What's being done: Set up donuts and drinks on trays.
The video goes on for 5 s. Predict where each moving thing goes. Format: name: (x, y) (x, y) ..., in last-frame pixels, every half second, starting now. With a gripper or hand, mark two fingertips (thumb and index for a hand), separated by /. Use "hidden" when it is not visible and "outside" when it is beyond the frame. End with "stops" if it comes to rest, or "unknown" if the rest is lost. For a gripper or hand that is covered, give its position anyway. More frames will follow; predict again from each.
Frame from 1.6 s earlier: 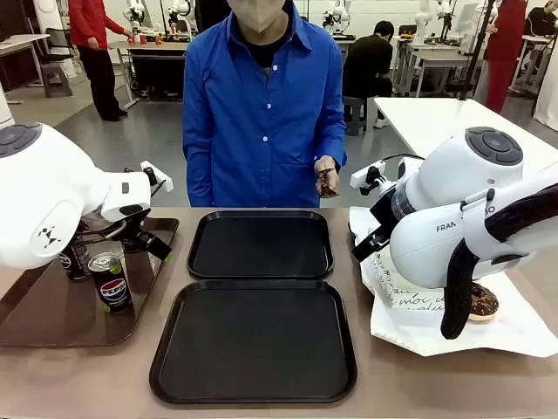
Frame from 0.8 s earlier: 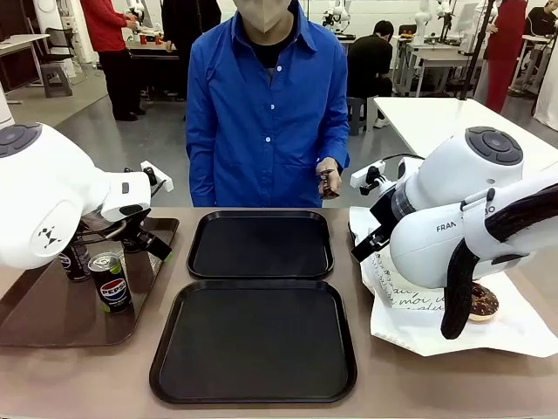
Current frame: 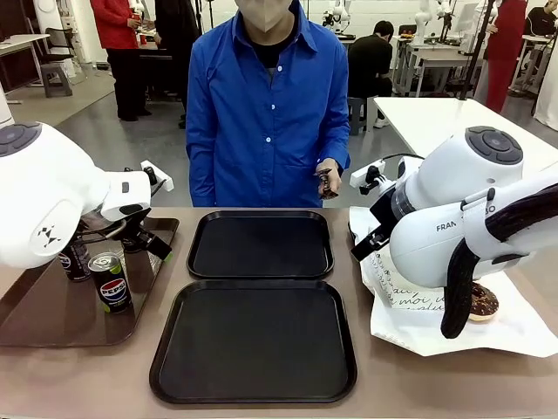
yellow iced donut: hidden hidden (436, 237) (436, 237) (436, 237) (436, 237) (436, 237) (436, 237) (435, 233) (431, 209) (426, 175)
metal tongs: (324, 183) (324, 183) (324, 183) (324, 184) (323, 185) (332, 184) (375, 175) (441, 189) (470, 196) (457, 189) (433, 177)
hand on the left: outside outside outside outside outside outside outside outside (228, 205)/(220, 209) (276, 212)/(269, 219) (356, 224)/(351, 234)
hand on the right: (318, 171)/(330, 189) (318, 171)/(330, 189) (318, 171)/(330, 189) (318, 171)/(330, 190) (317, 173)/(329, 191) (326, 173)/(339, 191) (370, 169)/(383, 185) (440, 180)/(453, 196) (472, 184)/(483, 199) (456, 181)/(466, 195) (428, 176)/(438, 190)
robot's left gripper: (167, 257)/(139, 238) (129, 239)/(101, 215) (58, 268)/(35, 242) (63, 250)/(42, 241) outside/(9, 211) outside outside outside stops
robot's right gripper: (386, 236)/(356, 255) (420, 212)/(389, 232) (505, 230)/(475, 252) (504, 250)/(478, 255) outside outside outside stops

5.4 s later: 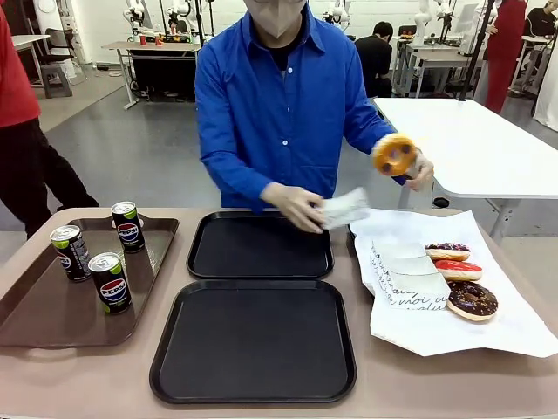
yellow iced donut: (394, 155) (296, 146) (262, 141) (260, 161) (271, 192) (295, 267) (307, 315) (316, 354) stops
white paper box with script: (343, 209) (256, 169) (255, 169) (258, 173) (272, 207) (296, 284) (305, 326) (313, 361) stops
metal tongs: (408, 164) (331, 161) (301, 140) (301, 142) (326, 138) (332, 153) (334, 158) (333, 163) (320, 163) (341, 169) (424, 186)
hand on the left: (324, 203)/(326, 220) (240, 155)/(244, 169) (239, 155)/(242, 168) (242, 159)/(244, 171) (249, 192)/(254, 209) (252, 229)/(255, 247) (237, 213)/(233, 225) (224, 201)/(215, 207) outside outside outside
hand on the right: (410, 170)/(413, 187) (344, 161)/(341, 175) (319, 133)/(312, 147) (314, 134)/(308, 148) (332, 150)/(321, 163) (329, 159)/(322, 173) (327, 161)/(323, 176) (323, 161)/(321, 177) (310, 157)/(306, 174) (331, 162)/(333, 177) (415, 175)/(432, 188)
robot's left gripper: outside outside (20, 164)/outside (94, 215)/(41, 219) (113, 252)/(63, 251) (115, 248)/(65, 248) (125, 256)/(78, 255) (125, 266)/(79, 264) (126, 273)/(81, 272) (128, 280)/(91, 280) (121, 281)/(101, 281)

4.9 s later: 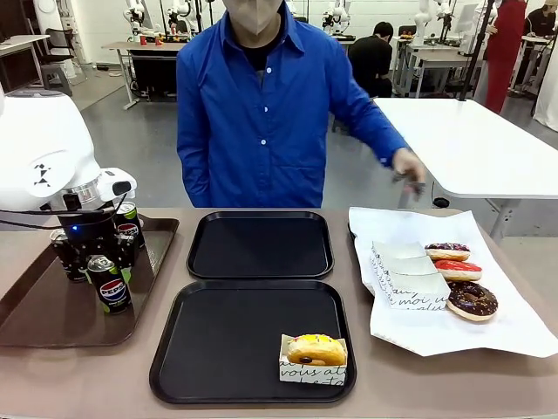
black Pepsi can: (110, 284) (106, 283) (80, 270) (71, 263) (115, 271) (186, 286) (207, 295) (218, 302) stops
dark purple iced donut: (447, 252) (447, 252) (447, 244) (443, 227) (432, 202) (410, 186) (352, 168) (296, 148) (269, 144) (266, 154) (271, 173)
white paper box with script: (399, 258) (399, 258) (399, 258) (399, 258) (399, 258) (384, 251) (306, 213) (261, 182) (264, 170) (266, 167) (273, 185)
metal tongs: (410, 182) (480, 203) (478, 206) (461, 203) (431, 191) (409, 180) (365, 173) (325, 159) (312, 144) (314, 133) (344, 153)
hand on the left: outside outside outside (257, 199)/(252, 207) (329, 214)/(326, 224) (378, 242)/(375, 257) outside outside outside (244, 160)/(248, 172) (252, 172)/(257, 184)
hand on the right: (399, 171)/(415, 183) (479, 192)/(501, 206) (479, 193)/(499, 207) (460, 193)/(477, 203) (423, 188)/(438, 193) (401, 178)/(413, 186) (367, 169)/(371, 183) (334, 155)/(333, 171) (324, 139)/(322, 153) (326, 134)/(325, 148) (341, 158)/(334, 172)
robot's left gripper: (123, 281)/(100, 281) (122, 279)/(94, 279) (89, 255)/(54, 254) (91, 261)/(57, 260) (134, 265)/(102, 259) (211, 293)/(185, 279) (235, 310)/(213, 296) (237, 305)/(210, 290) (242, 305)/(206, 285) (237, 280)/(198, 260) (159, 239)/(116, 225)

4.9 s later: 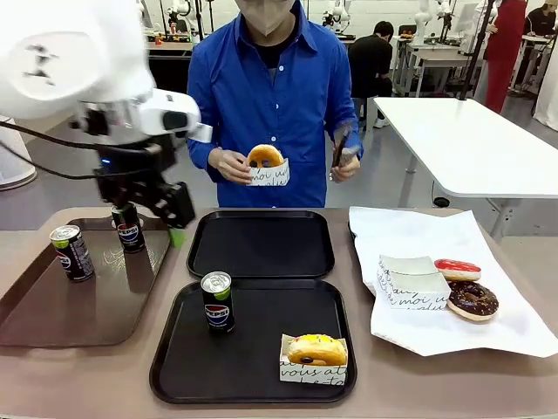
dark purple iced donut: (265, 161) (294, 221) (300, 249) stops
red iced donut: (458, 271) (458, 271) (458, 271) (458, 271) (458, 271) (458, 271) (458, 271) (457, 271) (457, 271) (455, 269) (444, 245)
white paper box with script: (268, 174) (295, 230) (302, 257) stops
metal tongs: (343, 152) (348, 158) (352, 160) (347, 160) (342, 161) (349, 166) (356, 172) (405, 195) (463, 223) (497, 237) (476, 219)
hand on the left: (248, 161)/(251, 173) (271, 216)/(279, 230) (280, 243)/(286, 260) (234, 216)/(231, 225) (213, 207)/(207, 212) outside outside outside outside outside (221, 205)/(214, 211)
hand on the right: (342, 157)/(332, 171) (340, 161)/(344, 177) (343, 162)/(347, 178) (336, 163)/(341, 179) (332, 163)/(336, 179) (340, 167)/(345, 181) (347, 170)/(354, 184) (401, 193)/(409, 205) (466, 220)/(475, 232) (503, 233)/(511, 245) (480, 201)/(496, 215)
robot's left gripper: (176, 243)/(133, 226) (115, 248)/(69, 241) (124, 244)/(77, 235) (123, 243)/(77, 235) (93, 196)/(46, 197) (88, 201)/(42, 203) (81, 221)/(35, 225) (81, 221)/(35, 225) (83, 226)/(37, 230) (86, 237)/(41, 240) (90, 241)/(46, 244)

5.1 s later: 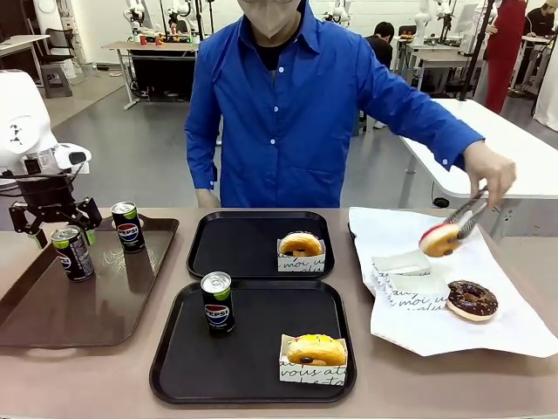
black Pepsi can: (72, 253) (72, 253) (74, 253) (72, 253) (37, 237) (28, 235) (87, 220) (155, 215) (187, 224) (53, 242) (0, 250)
red iced donut: (441, 239) (439, 191) (410, 179) (405, 175) (386, 153) (319, 132) (275, 141) (267, 152) (293, 185) (305, 270) (310, 304)
white paper box with script: (402, 269) (404, 271) (404, 271) (405, 271) (339, 208) (275, 171) (262, 164) (268, 167) (296, 204) (305, 280) (309, 311)
metal tongs: (471, 215) (429, 192) (392, 185) (390, 181) (379, 168) (336, 151) (307, 142) (311, 133) (328, 131) (337, 139) (339, 144)
hand on the left: (221, 205)/(214, 211) (256, 186)/(252, 196) (353, 206)/(349, 216) (387, 263)/(381, 277) (320, 196)/(323, 210) (257, 160)/(262, 172) (245, 153)/(249, 164) (249, 157)/(254, 167) (271, 190)/(276, 208) (284, 260)/(280, 283) (266, 224)/(262, 241)
hand on the right: (474, 194)/(493, 208) (416, 189)/(430, 191) (385, 182)/(396, 191) (382, 180)/(392, 189) (374, 170)/(379, 182) (342, 152)/(340, 165) (320, 136)/(316, 150) (322, 137)/(313, 149) (334, 145)/(323, 155) (341, 150)/(333, 162) (341, 155)/(336, 168)
robot's left gripper: (90, 243)/(46, 246) (85, 253)/(60, 254) (84, 250)/(66, 251) (86, 249)/(60, 251) (56, 228)/(25, 229) (46, 232)/(14, 232) (94, 209)/(65, 210) (174, 213)/(149, 212) (203, 223)/(180, 220) (40, 238)/(18, 230) outside

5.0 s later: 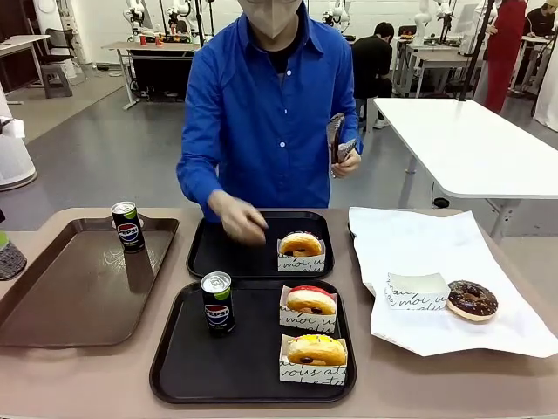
black Pepsi can: (0, 250) (1, 251) (66, 234) (184, 231) (201, 235) (201, 235) (208, 223) (213, 229) (218, 235) (219, 239) (219, 240)
chocolate sprinkle donut: (473, 300) (473, 300) (473, 300) (473, 300) (473, 300) (473, 300) (474, 306) (444, 257) (413, 207) (403, 178) (401, 171)
metal tongs: (339, 144) (339, 148) (325, 148) (348, 167) (424, 205) (454, 250) (457, 259) (427, 227) (398, 194) (387, 175) (385, 170)
hand on the left: (266, 224)/(262, 241) (215, 207)/(208, 212) outside outside outside outside outside outside outside (302, 179)/(296, 188) (368, 218)/(362, 230)
hand on the right: (341, 155)/(336, 168) (328, 153)/(333, 171) (316, 154)/(319, 172) (341, 163)/(349, 178) (399, 185)/(418, 196) (426, 228)/(451, 238) (432, 236)/(451, 253) (406, 211)/(423, 223) (379, 186)/(395, 192) (367, 169)/(383, 176) (366, 164)/(381, 172)
robot's left gripper: outside (1, 247)/outside (75, 233)/(54, 224) (198, 233)/(181, 223) (211, 237)/(194, 228) (212, 237)/(194, 228) (218, 226)/(202, 217) (231, 220)/(215, 211) (232, 237)/(216, 228) (232, 231)/(210, 218) (210, 216)/(183, 200)

